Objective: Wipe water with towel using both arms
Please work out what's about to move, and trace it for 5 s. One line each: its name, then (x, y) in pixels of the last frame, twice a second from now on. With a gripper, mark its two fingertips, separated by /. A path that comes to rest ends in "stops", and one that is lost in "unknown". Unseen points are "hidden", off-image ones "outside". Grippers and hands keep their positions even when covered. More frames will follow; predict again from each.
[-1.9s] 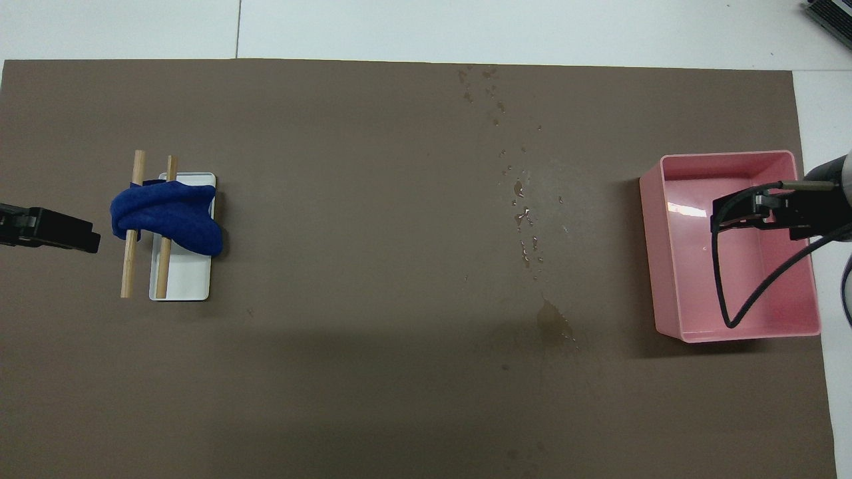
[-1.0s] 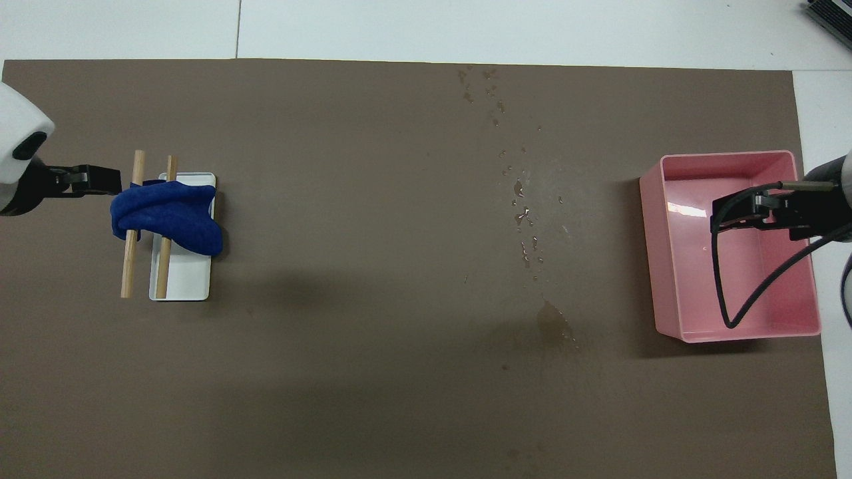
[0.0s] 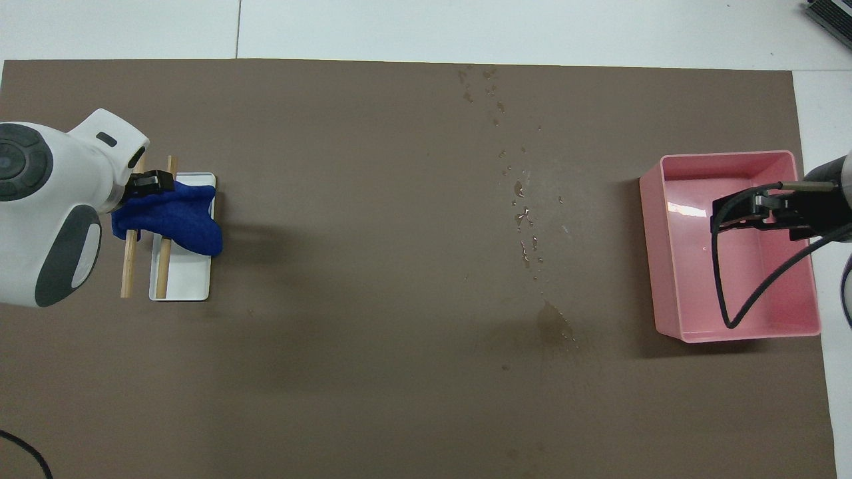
blue towel: (170, 214) (171, 214) (173, 213) (173, 211) (173, 210) (162, 207) (195, 196) (300, 206) (399, 196) (444, 177) (454, 181)
robot's left gripper: (156, 192)/(97, 202) (163, 198)/(108, 208) (154, 200)/(114, 207) (146, 200)/(117, 205) (141, 199)/(118, 203) (120, 189)/(105, 192) (162, 171)/(151, 180) (267, 177)/(261, 192) (364, 171)/(363, 189) (407, 152)/(409, 171) (441, 177)/(443, 196)
robot's right gripper: (792, 231)/(717, 225) (791, 232)/(716, 226) (791, 233)/(716, 226) (790, 234)/(715, 228) (789, 235)/(715, 229) (790, 236)/(715, 230) (783, 233)/(709, 224) (664, 238)/(607, 198) (520, 227)/(493, 162) (471, 230)/(462, 160) (460, 202)/(457, 165)

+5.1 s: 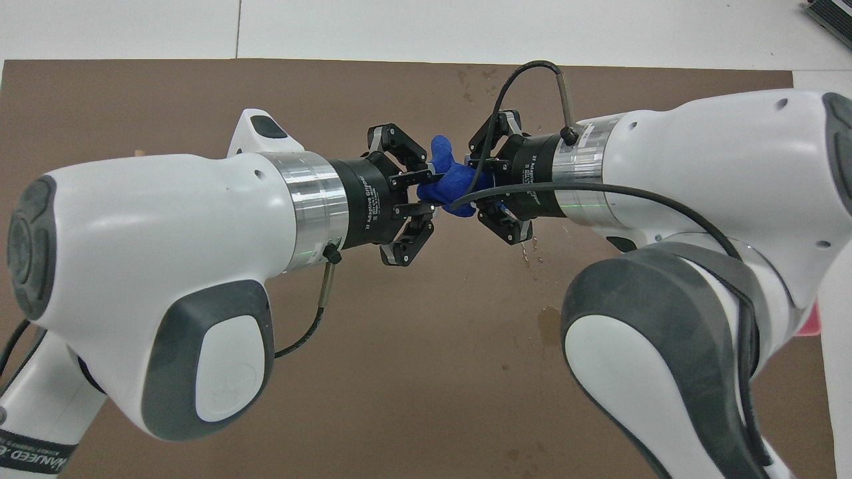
blue towel: (457, 182) (455, 180) (495, 153) (510, 149) (517, 187) (523, 234) (539, 291) (558, 335) (572, 370) (563, 375) (557, 357)
robot's left gripper: (440, 176)/(443, 194) (430, 152)/(430, 214) (363, 159)/(329, 220) (220, 176)/(157, 205) (79, 216)/(3, 217) (90, 231)/(12, 226) (106, 235)/(30, 227) (99, 235)/(23, 228) stops
robot's right gripper: (461, 194)/(458, 171) (465, 184)/(463, 170) (522, 149)/(517, 138) (522, 144)/(516, 137) (527, 190)/(521, 184) (533, 248)/(526, 242) (557, 312)/(550, 306) (587, 362)/(579, 356) (591, 395)/(583, 389) (576, 393)/(568, 387) (558, 351)/(550, 345)

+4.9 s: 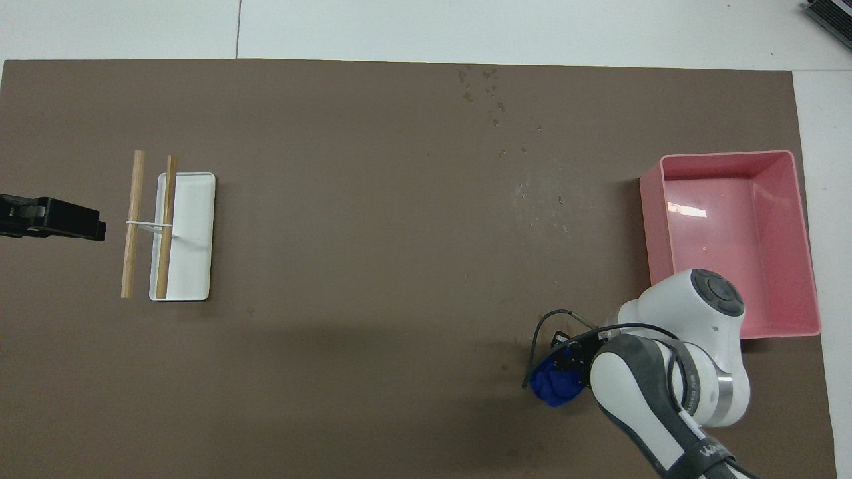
blue towel: (559, 378) (552, 306) (578, 248) (684, 255) (736, 244) (733, 272) (725, 283) stops
robot's right gripper: (559, 365)/(551, 359) (553, 303)/(546, 298) (589, 246)/(581, 240) (701, 253)/(692, 248) (752, 241)/(742, 239) (742, 274)/(735, 271) (744, 290)/(717, 273) (779, 283)/(738, 259) (802, 270)/(744, 257) (780, 239)/(708, 235) (789, 221)/(713, 211)

